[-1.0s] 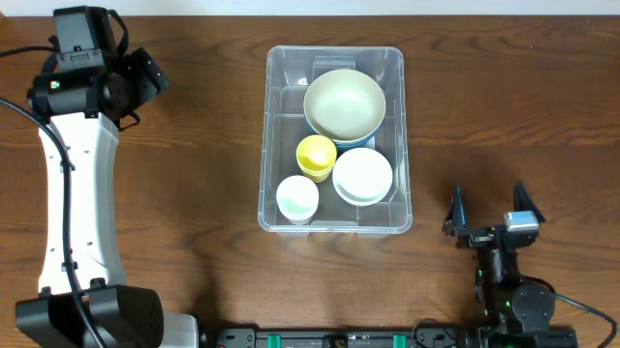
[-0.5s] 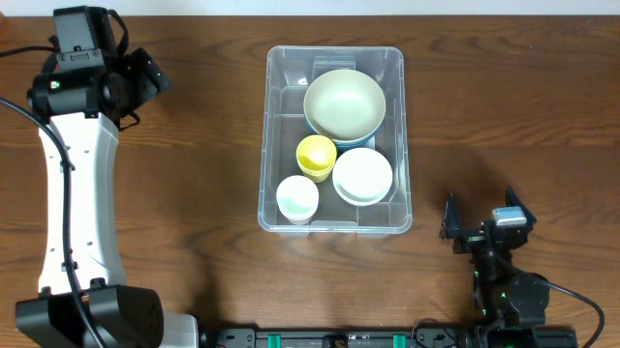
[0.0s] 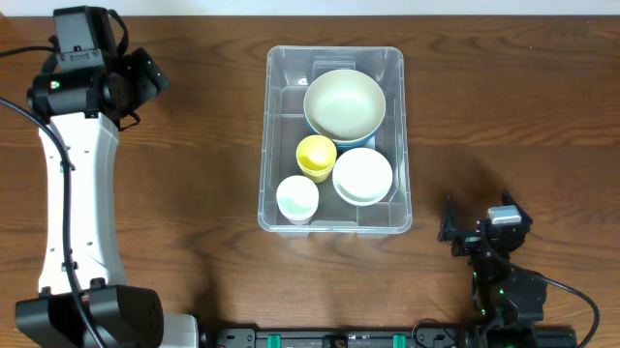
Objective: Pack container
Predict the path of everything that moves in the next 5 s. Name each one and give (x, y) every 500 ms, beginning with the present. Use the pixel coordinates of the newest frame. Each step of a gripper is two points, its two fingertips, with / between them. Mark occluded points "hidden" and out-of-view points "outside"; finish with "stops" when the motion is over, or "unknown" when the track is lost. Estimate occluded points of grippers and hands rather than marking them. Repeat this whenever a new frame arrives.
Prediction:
robot's left gripper: (104, 109)/(149, 78) (104, 109)/(149, 78) (104, 109)/(149, 78) (101, 108)/(147, 76) (4, 163)/(66, 116) outside outside/(138, 341) (97, 256)/(146, 231) (134, 199)/(180, 185) (149, 200)/(198, 191) (162, 199)/(212, 195)

